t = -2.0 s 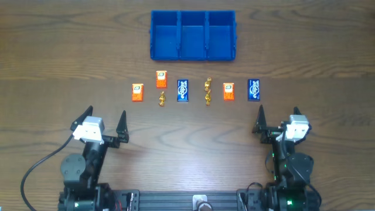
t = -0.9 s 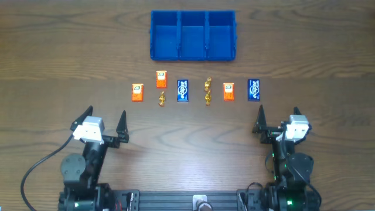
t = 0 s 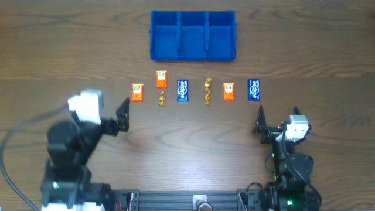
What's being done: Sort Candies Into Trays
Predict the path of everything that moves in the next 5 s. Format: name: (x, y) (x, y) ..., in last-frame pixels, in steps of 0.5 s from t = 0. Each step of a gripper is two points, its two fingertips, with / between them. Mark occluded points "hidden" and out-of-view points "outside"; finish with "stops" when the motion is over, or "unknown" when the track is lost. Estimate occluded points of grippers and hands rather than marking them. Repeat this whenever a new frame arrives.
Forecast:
orange Tic Tac box: (137, 93) (137, 93) (137, 93) (138, 91) (139, 89) (143, 81) (159, 47) hidden hidden hidden hidden
robot's left gripper: (101, 87)/(132, 96) (123, 70)/(150, 73) (129, 85)/(153, 87) (130, 87)/(152, 89) (139, 89)/(148, 89) (143, 68)/(152, 67) (163, 16)/(172, 15) (156, 25)/(179, 25) (157, 28)/(186, 28) (152, 75)/(175, 75) (156, 78)/(177, 77)

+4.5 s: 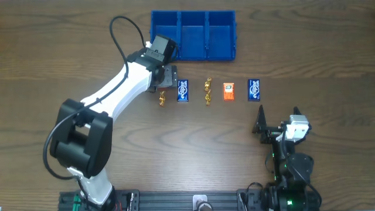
orange Tic Tac box: (161, 79) hidden hidden hidden hidden hidden (166, 45) stops
robot's left gripper: (152, 75)/(175, 75) (156, 78)/(177, 77) (159, 79)/(173, 79) (164, 66)/(173, 66) (161, 4)/(172, 3) (165, 25)/(174, 25) (159, 28)/(181, 29) (229, 53)/(251, 56) (227, 78)/(247, 80) (222, 87)/(240, 90) (225, 88)/(241, 90)

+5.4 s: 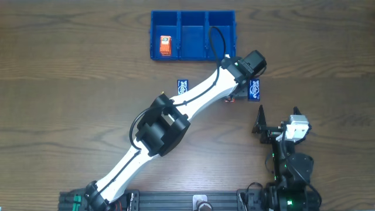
orange Tic Tac box: (230, 93) (227, 70) hidden hidden hidden (156, 46) stops
robot's left gripper: (231, 90)/(240, 91) (229, 66)/(239, 66) (167, 11)/(177, 10) (161, 24)/(170, 24) (154, 21)/(181, 23) (108, 5)/(147, 6) (64, 88)/(103, 90) (89, 104)/(121, 108) stops
robot's right gripper: (263, 104)/(295, 106) (263, 104)/(295, 106) (263, 104)/(295, 106) (263, 104)/(295, 106) (263, 104)/(295, 106) (263, 104)/(295, 106) (263, 104)/(295, 106) (263, 104)/(295, 106) (263, 104)/(295, 106) (268, 85)/(302, 89) (250, 79)/(279, 81)

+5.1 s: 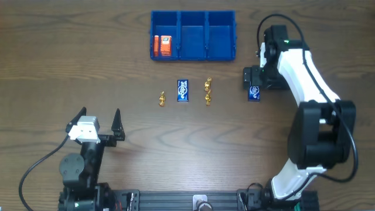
blue Eclipse gum pack: (254, 90) (254, 90) (253, 90) (241, 59) (216, 18) (195, 31) (191, 37) (190, 43) stops
robot's right gripper: (247, 83)/(275, 84) (241, 87)/(266, 88) (246, 88)/(259, 88) (245, 83)/(253, 83) outside (186, 22)/(195, 22) (189, 21)/(198, 21) (185, 34)/(212, 33) (171, 75)/(199, 73) (168, 89)/(193, 87) (177, 89)/(185, 88)

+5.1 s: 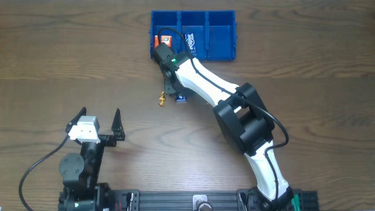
blue Eclipse gum pack: (180, 91) hidden hidden hidden hidden hidden hidden (200, 44) stops
robot's right gripper: (177, 88)/(184, 88) (184, 35)/(193, 36) (192, 12)/(200, 12) (188, 21)/(199, 21) (179, 35)/(207, 33) (149, 81)/(176, 78) (150, 96)/(176, 95) (155, 96)/(172, 96) (162, 96)/(165, 96) (189, 44)/(193, 45) (225, 3)/(228, 3)

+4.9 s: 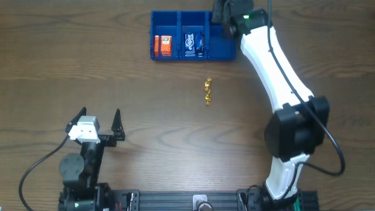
robot's right gripper: (227, 0)/(231, 1) (225, 9)/(228, 9) (209, 10)/(236, 12) (213, 25)/(246, 24) (192, 90)/(218, 90) (195, 96)/(220, 97) (198, 93)/(222, 94) (199, 94)/(217, 95) (203, 96)/(211, 96) (210, 97)/(214, 97) (225, 23)/(230, 23)

